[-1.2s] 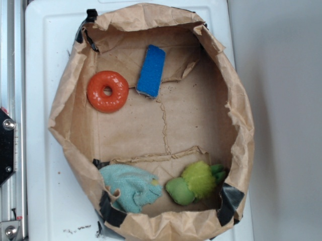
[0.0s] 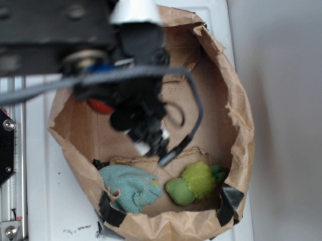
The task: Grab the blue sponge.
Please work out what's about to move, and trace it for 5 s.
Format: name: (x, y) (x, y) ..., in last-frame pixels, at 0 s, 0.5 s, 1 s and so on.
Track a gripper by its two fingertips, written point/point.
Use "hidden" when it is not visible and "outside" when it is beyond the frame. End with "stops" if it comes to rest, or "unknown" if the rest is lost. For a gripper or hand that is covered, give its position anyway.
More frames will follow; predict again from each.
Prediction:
black robot gripper: (100, 106)/(132, 137) (135, 87)/(167, 115) (151, 85)/(182, 110) (146, 84)/(176, 109) (138, 83)/(168, 106) (144, 77)/(173, 99) (143, 70)/(172, 92) (136, 57)/(166, 77) (133, 57)/(162, 77) (132, 62)/(160, 81) (131, 66)/(157, 85)

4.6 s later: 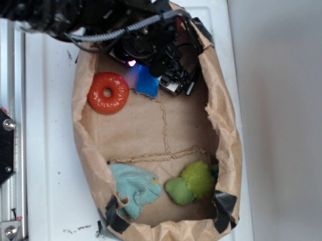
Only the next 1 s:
blue sponge: (150, 72) (147, 74) (143, 76)
black robot gripper: (132, 63)/(160, 81) (131, 67)/(157, 86) (129, 72)/(153, 91)

